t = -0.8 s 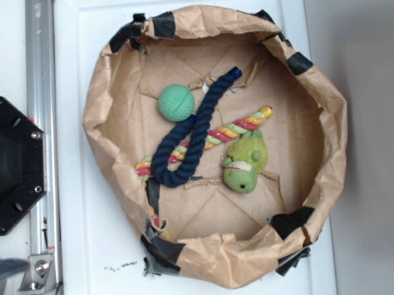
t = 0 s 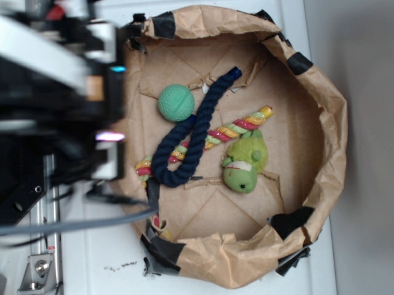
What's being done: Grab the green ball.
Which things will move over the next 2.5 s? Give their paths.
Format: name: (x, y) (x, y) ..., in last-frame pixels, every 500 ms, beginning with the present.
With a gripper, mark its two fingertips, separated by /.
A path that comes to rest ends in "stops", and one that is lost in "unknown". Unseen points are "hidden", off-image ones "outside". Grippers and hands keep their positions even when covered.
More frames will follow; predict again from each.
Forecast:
green ball: (176, 103) hidden hidden hidden hidden (206, 106)
robot gripper: (113, 66)/(112, 139) (136, 73)/(135, 132) (159, 80)/(158, 126) (180, 85)/(179, 121) (192, 84)/(191, 125) (204, 83)/(203, 128)

